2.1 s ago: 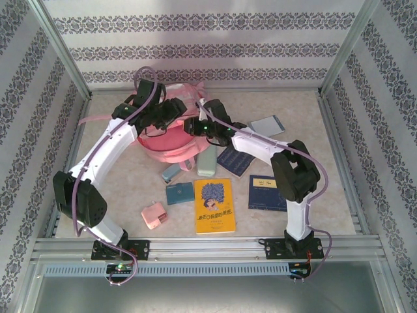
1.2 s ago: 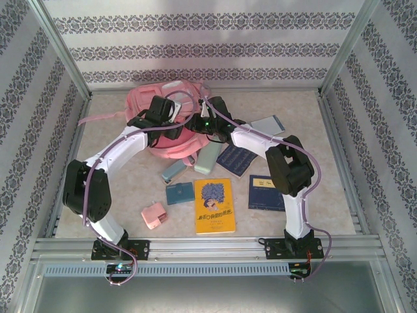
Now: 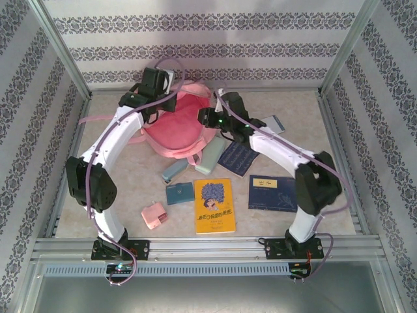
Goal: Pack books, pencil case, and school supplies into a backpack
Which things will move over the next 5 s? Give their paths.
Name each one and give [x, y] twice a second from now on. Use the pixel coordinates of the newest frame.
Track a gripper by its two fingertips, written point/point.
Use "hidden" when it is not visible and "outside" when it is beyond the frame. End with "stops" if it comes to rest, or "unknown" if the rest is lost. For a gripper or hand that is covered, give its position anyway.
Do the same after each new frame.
pink backpack: [174, 120] [175, 120] [175, 120] [175, 120] [175, 120] [175, 121] [173, 121] [166, 124] [167, 126] [164, 125] [151, 126]
pink pencil sharpener: [154, 215] [154, 215] [154, 215] [154, 215] [154, 215] [152, 215] [162, 192] [171, 150] hidden hidden hidden
robot's left gripper: [173, 98]/[173, 98] [176, 102]/[177, 102] [172, 106]/[173, 106] [174, 113]/[174, 113] [172, 111]/[172, 111] [172, 111]/[172, 111] [170, 109]/[171, 108] [165, 104]/[166, 103] [167, 97]/[167, 96] [166, 95]/[166, 95] [151, 101]/[152, 101]
robot's right gripper: [199, 113]/[204, 114] [227, 134]/[244, 138] [196, 168]/[211, 158] [167, 219]/[160, 197] [159, 226]/[149, 206] [152, 222]/[147, 208] [162, 205]/[162, 190] [174, 150]/[185, 142] [163, 124]/[175, 124] [151, 123]/[169, 126] [175, 122]/[198, 118]

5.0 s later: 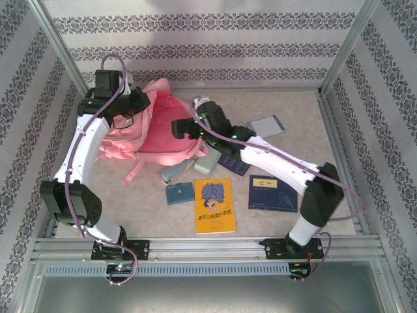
pink backpack: [151, 126] [151, 128] [146, 128] [146, 128] [146, 128] [148, 128] [150, 128] [158, 132] [170, 139] [177, 141] [176, 134]
pale green pencil case: [210, 155] [210, 155] [210, 155] [210, 155] [210, 155] [217, 146] [230, 133] [224, 133] [207, 142] [186, 139] [182, 130]
robot's left gripper: [151, 101]/[152, 100] [154, 109]/[155, 109] [151, 114]/[151, 113] [150, 113]/[150, 113] [150, 113]/[150, 113] [150, 113]/[150, 113] [151, 109]/[152, 109] [176, 105]/[177, 105] [182, 116]/[183, 117] [184, 117]/[184, 117] [181, 108]/[182, 108]
robot's right gripper: [175, 123]/[197, 119] [203, 125]/[228, 122] [201, 149]/[223, 157] [197, 152]/[216, 164] [197, 158]/[215, 169] [199, 157]/[213, 166] [210, 139]/[226, 148] [217, 139]/[235, 142] [197, 150]/[213, 152] [174, 154]/[190, 156] [169, 133]/[188, 135]

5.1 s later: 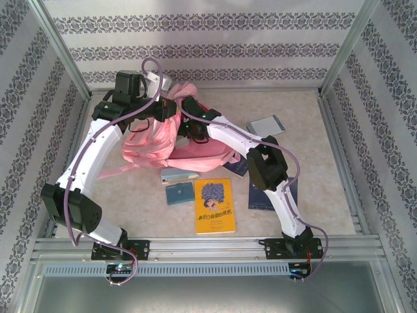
pink backpack: [175, 132] [180, 142] [180, 142] [179, 140] [176, 135] [171, 132] [165, 129] [160, 126] stops
light blue stapler: [179, 174] [179, 174] [179, 174] [179, 174] [179, 174] [179, 174] [179, 174] [179, 174] [180, 172] [180, 168] [184, 162]
robot's left gripper: [181, 107]/[182, 107] [187, 114]/[187, 115] [187, 115]/[188, 115] [187, 113]/[187, 113] [184, 108]/[185, 108] [170, 100]/[171, 100] [171, 108]/[171, 108] [168, 109]/[168, 108] stops
robot's right gripper: [169, 131]/[189, 133] [186, 133]/[200, 131] [194, 150]/[195, 150] [186, 143]/[186, 143] [186, 132]/[199, 130] [187, 147]/[198, 137] [181, 183]/[182, 166] [182, 176]/[181, 161] [185, 179]/[184, 169] [184, 176]/[183, 168] [188, 167]/[190, 159]

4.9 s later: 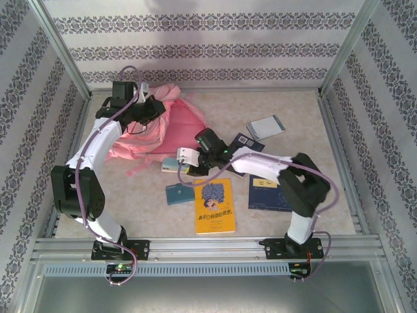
pink backpack: [158, 126] [164, 129] [168, 131] [171, 133] [174, 133] [177, 133] stops
pale green pencil case: hidden [175, 124] hidden hidden [184, 121] [185, 123] [187, 125] [187, 125] [184, 121] stops
light blue stapler: [180, 166] [197, 145] [190, 140] [178, 140] [169, 136] hidden [177, 137] [179, 139] hidden hidden hidden
robot's left gripper: [167, 109]/[168, 108] [174, 105]/[175, 105] [184, 108]/[185, 108] [185, 109]/[186, 109] [182, 107]/[183, 107] [184, 108]/[185, 108] [186, 109]/[186, 109] [187, 112]/[188, 112] [188, 117]/[188, 116] stops
robot's right gripper: [186, 169]/[187, 161] [203, 150]/[206, 142] [202, 146]/[205, 138] [185, 152]/[186, 144] [172, 146]/[173, 138] [168, 139]/[171, 127] [178, 149]/[183, 131] [179, 164]/[188, 144] [185, 207]/[184, 188] [183, 205]/[182, 191] [181, 199]/[180, 196]

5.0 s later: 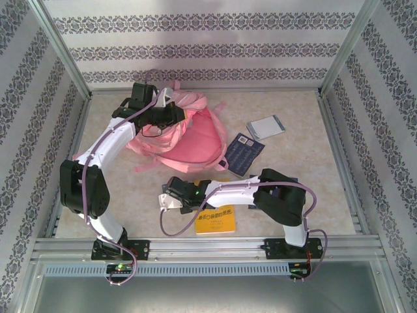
pink backpack: [178, 132] [178, 132] [177, 132] [174, 132] [175, 134] [173, 130] [176, 131] [179, 133] [169, 130] [159, 131] [151, 133]
pale green pencil case: [184, 121] [184, 121] [184, 121] [184, 124] [184, 125] hidden hidden hidden [171, 120] hidden hidden
light blue stapler: hidden hidden hidden [173, 135] hidden hidden hidden hidden [160, 131] hidden hidden
teal wallet: [176, 193] [179, 192] [188, 166] [201, 144] [192, 131] [179, 119] hidden [185, 121] [172, 117] hidden hidden
robot's left gripper: [188, 117]/[188, 117] [188, 117]/[188, 117] [187, 116]/[188, 116] [184, 110]/[184, 110] [185, 112]/[186, 111] [181, 105]/[182, 105] [183, 107]/[183, 107] [184, 108]/[185, 108] [174, 106]/[174, 106] [159, 116]/[159, 116] [164, 143]/[164, 143]
robot's right gripper: [180, 199]/[180, 196] [183, 194]/[183, 194] [194, 172]/[194, 172] [205, 150]/[205, 149] [192, 135]/[192, 134] [179, 120]/[179, 119] [180, 128]/[182, 113] [190, 132]/[196, 117] [200, 126]/[212, 116] [214, 161]/[225, 155] [224, 195]/[236, 193]

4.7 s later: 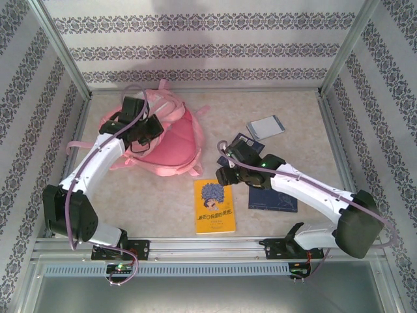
yellow book: [214, 205] [214, 205] [214, 205] [214, 205] [213, 206] [212, 205] [213, 204] [216, 200] [225, 193] [228, 194] [226, 198]
robot's left gripper: [163, 129]/[164, 129] [163, 144]/[166, 142] [175, 160]/[187, 157] [192, 204]/[203, 203] [195, 205]/[205, 204] [196, 205]/[205, 204] [196, 205]/[205, 204] [196, 199]/[208, 197] [200, 196]/[212, 192] [203, 193]/[214, 188] [211, 191]/[220, 186]
robot's right gripper: [219, 175]/[232, 170] [222, 194]/[235, 193] [224, 194]/[236, 194] [223, 196]/[234, 197] [222, 197]/[230, 199] [221, 195]/[226, 197] [220, 196]/[221, 196] [223, 191]/[224, 192] [229, 179]/[229, 180] [235, 181]/[235, 181] [232, 188]/[235, 190]

